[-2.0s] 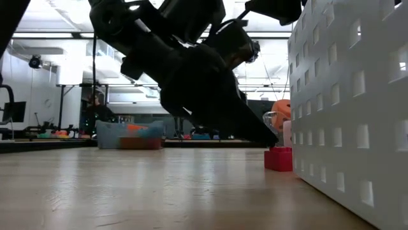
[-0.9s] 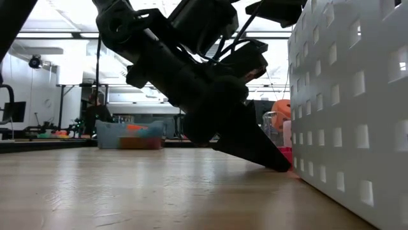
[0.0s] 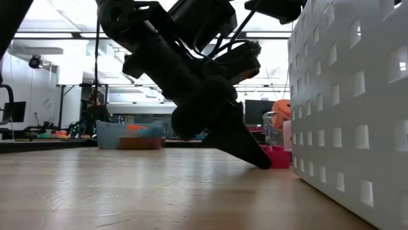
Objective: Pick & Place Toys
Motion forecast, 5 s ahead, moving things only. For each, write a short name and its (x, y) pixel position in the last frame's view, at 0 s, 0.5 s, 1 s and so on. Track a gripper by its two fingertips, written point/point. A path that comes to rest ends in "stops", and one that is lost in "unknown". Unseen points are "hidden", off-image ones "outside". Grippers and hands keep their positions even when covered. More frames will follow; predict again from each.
red toy brick: (275, 157) (256, 157) (208, 122) (164, 98) (138, 119) (122, 132) (108, 143) stops
robot's left gripper: (260, 168)/(261, 173) (247, 161)/(248, 165) (210, 111)/(211, 110) (159, 102)/(164, 100) (135, 118)/(141, 118) (133, 117)/(146, 116) (163, 77)/(169, 66) (169, 67)/(169, 54) (167, 70)/(168, 58) (166, 73)/(168, 60) (166, 75)/(167, 63)
robot's right gripper: (256, 7)/(247, 20) outside outside/(297, 14) outside/(294, 17) (309, 2)/(293, 18) (308, 5)/(293, 20) (286, 47)/(279, 54) (281, 84)/(286, 86) (289, 104)/(300, 107) (300, 137)/(322, 138) (325, 147)/(349, 144)

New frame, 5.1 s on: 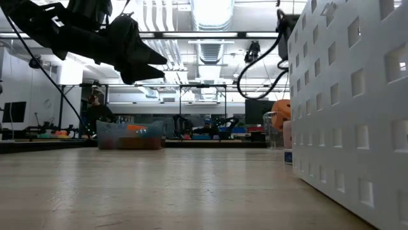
white card deck: hidden hidden (293, 151) (294, 151) (295, 151) (250, 151) (234, 151) stops
robot's left gripper: (165, 76)/(167, 63) (165, 77)/(166, 64) (164, 78)/(166, 66) (164, 79)/(166, 66) (164, 79)/(166, 67) (163, 80)/(166, 69) (161, 85)/(164, 75) (160, 88)/(162, 78) (165, 83)/(166, 70) (204, 108)/(214, 94) (218, 120)/(241, 103)
robot's right gripper: (327, 150)/(349, 146) (324, 164)/(333, 156) (277, 147)/(281, 145) (289, 148)/(296, 142) (300, 158)/(304, 152) (256, 156)/(256, 156) (209, 134)/(210, 134) (174, 108)/(182, 114) (207, 41)/(208, 61) (268, 37)/(262, 55) (296, 58)/(286, 72)

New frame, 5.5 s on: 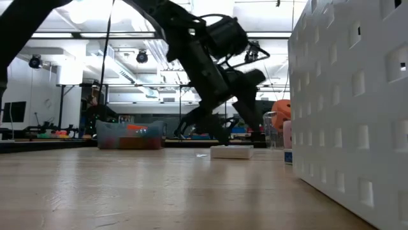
white card deck: (231, 151) (223, 151) (192, 151) (189, 151) (171, 150) (161, 150) (163, 150) (166, 150) (167, 136) (184, 118) (201, 100)
robot's left gripper: (228, 143)/(257, 132) (214, 151)/(243, 146) (186, 138)/(215, 138) (180, 145)/(215, 143) (155, 143)/(184, 151) (154, 135)/(187, 139) (151, 153)/(185, 156) (151, 157)/(175, 160) (154, 142)/(173, 147) (178, 117)/(190, 122) (193, 98)/(201, 108)
robot's right gripper: (301, 70)/(291, 81) (304, 76)/(292, 86) (305, 78)/(293, 89) (309, 75)/(295, 87) (315, 73)/(298, 85) (314, 73)/(298, 86) (316, 72)/(299, 85) (314, 75)/(298, 87) (310, 81)/(297, 91) (294, 67)/(289, 89) (258, 66)/(262, 91)

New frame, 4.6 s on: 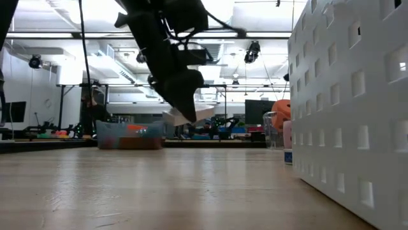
white card deck: (189, 114) (204, 96) (211, 86) (215, 84) (222, 67) (239, 24) hidden hidden hidden hidden hidden
robot's left gripper: (182, 113)/(192, 120) (199, 93)/(207, 103) (207, 83)/(218, 91) (210, 81)/(221, 89) (204, 80)/(218, 84) (169, 45)/(169, 29) (166, 46)/(167, 32) (166, 47)/(167, 32) (166, 50)/(166, 36) stops
robot's right gripper: (290, 65)/(286, 89) (248, 69)/(254, 93) (217, 83)/(226, 106) (218, 90)/(221, 98) (219, 88)/(219, 91) (219, 50)/(218, 53) outside/(291, 6) outside outside outside outside

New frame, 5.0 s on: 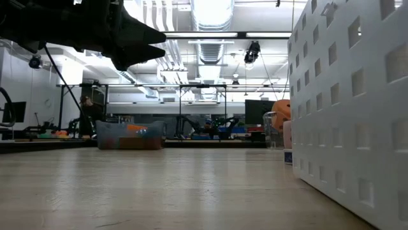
blue and white card box: (311, 157) (311, 157) (311, 157) (311, 157) (308, 157) (295, 157) (282, 157) (269, 155) (258, 152) stops
robot's left gripper: (165, 53)/(166, 39) (165, 53)/(166, 39) (175, 58)/(177, 45) (223, 89)/(234, 86) (216, 93)/(225, 87) (210, 101)/(219, 95) (209, 103)/(218, 97) (209, 103)/(218, 97) (209, 108)/(217, 101) (217, 104)/(227, 95) (237, 129)/(254, 124)
robot's right gripper: outside outside outside (330, 40)/(318, 49) (330, 103)/(325, 105) (333, 137)/(333, 137) (327, 167)/(327, 167) (268, 156)/(268, 156) (249, 81)/(249, 81) (273, 75)/(271, 77) (284, 68)/(269, 83)

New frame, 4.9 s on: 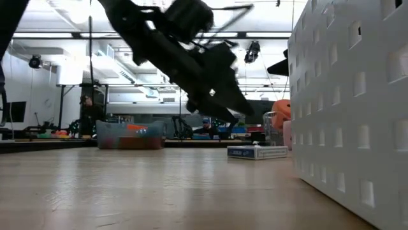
blue and white card box: (258, 152) (260, 152) (256, 151) (227, 140) (208, 107) (209, 93) (214, 86) (218, 80) (216, 80) (212, 73) (222, 53)
robot's left gripper: (233, 120)/(249, 113) (246, 154)/(267, 158) (233, 162)/(248, 169) (212, 143)/(224, 153) (192, 110)/(207, 114) (202, 93)/(216, 93) (205, 90)/(219, 89) (205, 89)/(218, 89) (203, 88)/(217, 89) (199, 79)/(214, 79) (170, 32)/(165, 15)
robot's right gripper: (282, 69)/(269, 83) (288, 76)/(272, 89) (292, 80)/(275, 92) (289, 64)/(272, 78) (277, 53)/(269, 74) (259, 53)/(259, 78) (240, 67)/(245, 92) (214, 85)/(222, 107) (215, 89)/(216, 94) (213, 85)/(213, 88) (220, 69)/(220, 72)

